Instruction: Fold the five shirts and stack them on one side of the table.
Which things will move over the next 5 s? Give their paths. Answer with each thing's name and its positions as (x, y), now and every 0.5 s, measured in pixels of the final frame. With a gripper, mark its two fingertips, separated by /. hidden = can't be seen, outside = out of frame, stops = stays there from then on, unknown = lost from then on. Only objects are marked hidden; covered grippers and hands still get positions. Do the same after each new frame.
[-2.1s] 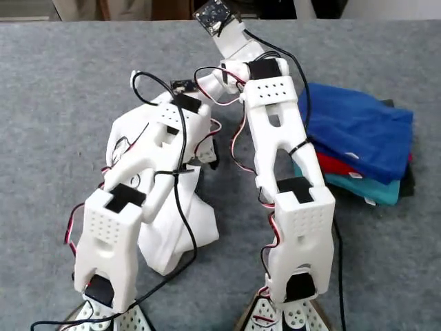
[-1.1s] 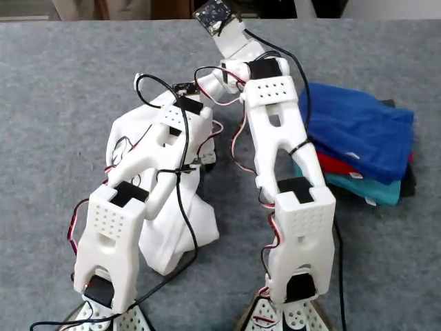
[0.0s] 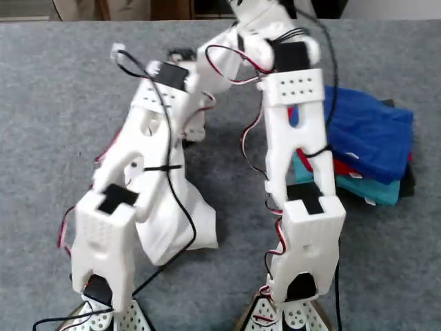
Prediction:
white printed T-shirt: (167, 169) (147, 138) (145, 133) (148, 134) (133, 129) (121, 114) (124, 124) (132, 152) (130, 154) stops
left gripper: (172, 128)/(168, 126) (67, 108)/(62, 109) outside outside outside outside outside (29, 153)/(24, 153) (32, 180)/(27, 180) (39, 187)/(29, 188) (45, 186)/(27, 188)
right gripper: (201, 55)/(205, 57) outside outside (314, 1)/(325, 1) outside outside (165, 28)/(170, 27) (176, 95)/(179, 93) (186, 139)/(190, 136) (197, 171)/(201, 167) (203, 189)/(212, 181)

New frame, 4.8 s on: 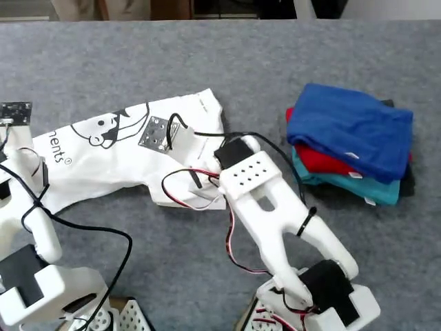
left gripper: (44, 189)/(30, 190) (45, 181)/(22, 185) (19, 152)/(3, 159) (31, 147)/(14, 153) (26, 138)/(9, 146) (35, 164)/(12, 169) (54, 198)/(32, 200) (50, 206)/(31, 206) (30, 218)/(18, 221) (28, 222)/(17, 225) (28, 222)/(17, 225)
right gripper: (204, 188)/(208, 184) (201, 191)/(218, 177) (188, 150)/(205, 137) (189, 132)/(205, 120) (188, 121)/(204, 109) (182, 135)/(198, 123) (206, 129)/(220, 121) (222, 123)/(234, 116) (202, 152)/(213, 140) (193, 198)/(201, 182) (192, 203)/(197, 193)

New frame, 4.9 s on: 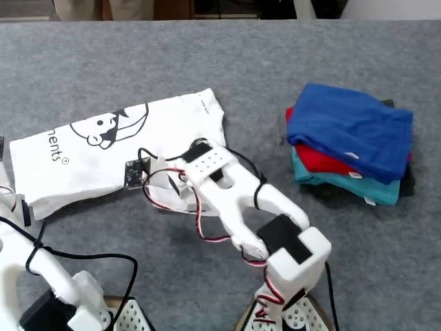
white printed T-shirt: (126, 154) (125, 155) (120, 151) (116, 148) (116, 148) (117, 148) (120, 150) (120, 150) (118, 149) stops
right gripper: (191, 205)/(197, 194) (195, 194)/(198, 190) (193, 150)/(196, 146) (181, 130)/(184, 126) (174, 134)/(179, 125) (174, 119)/(180, 106) (186, 148)/(193, 134) (186, 199)/(194, 183) (178, 163)/(185, 148) (169, 127)/(177, 113) (166, 123)/(174, 109)

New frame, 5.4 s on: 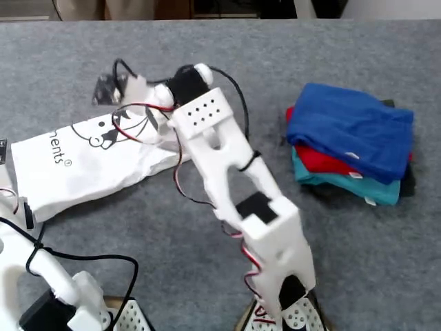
white printed T-shirt: (116, 148) (116, 148) (116, 148) (116, 148) (116, 148) (116, 148) (111, 149) (88, 152) (117, 143) (136, 137) (138, 138)
left gripper: (30, 223)/(19, 226) (31, 224)/(20, 227) (32, 225)/(21, 228) (28, 222)/(17, 226) outside outside (40, 177)/(29, 183) outside (74, 126)/(69, 128) (153, 114)/(148, 113) outside
right gripper: (167, 147)/(176, 132) (163, 148)/(171, 133) (160, 144)/(167, 129) (162, 118)/(170, 104) (178, 103)/(186, 89) (183, 108)/(191, 94) (189, 111)/(197, 97) (196, 105)/(204, 91) (226, 90)/(234, 77) (256, 92)/(263, 80) (217, 112)/(223, 99)

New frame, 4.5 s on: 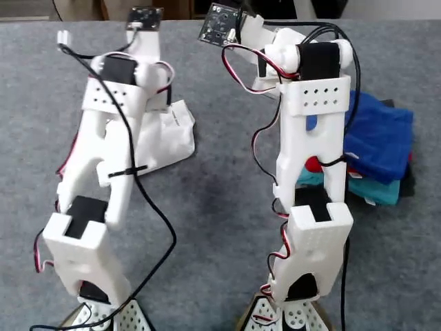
white printed T-shirt: (136, 137) (138, 138) (140, 139) (141, 140) (171, 141) (169, 141) (165, 140) (160, 139) stops
left gripper: (153, 114)/(148, 113) outside outside outside outside outside outside outside (114, 124)/(104, 124) (93, 113)/(83, 116) (42, 105)/(24, 111)
right gripper: (256, 92)/(263, 80) (217, 112)/(223, 99) (177, 131)/(183, 119) (138, 150)/(143, 138) (190, 143)/(196, 136) (209, 144)/(220, 136) (215, 145)/(228, 135) (221, 145)/(235, 135) (223, 146)/(238, 136) (203, 150)/(223, 141) (173, 146)/(199, 140)

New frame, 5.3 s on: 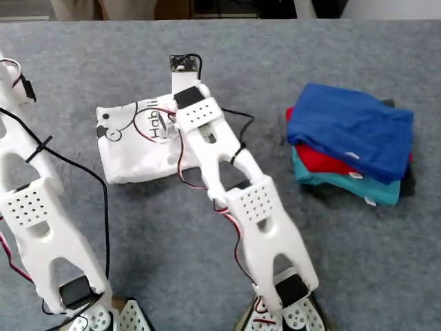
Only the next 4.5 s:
white printed T-shirt: (157, 138) (155, 136) (165, 112) (289, 66) (344, 114) (360, 133) stops
left gripper: (32, 108)/(14, 115) (31, 108)/(12, 115) (31, 108)/(12, 115) (28, 110)/(10, 117) (28, 110)/(10, 117) (30, 109)/(12, 116) (56, 122)/(41, 126) (97, 163)/(88, 163) (105, 214)/(99, 213) (110, 235)/(104, 234)
right gripper: (172, 141)/(196, 137) (179, 138)/(187, 134) (187, 107)/(194, 104) (293, 68)/(300, 68) (363, 110)/(369, 113) (380, 137)/(394, 144) (365, 151)/(378, 159) (314, 197)/(327, 201) (296, 232)/(304, 231) (293, 246)/(299, 244)

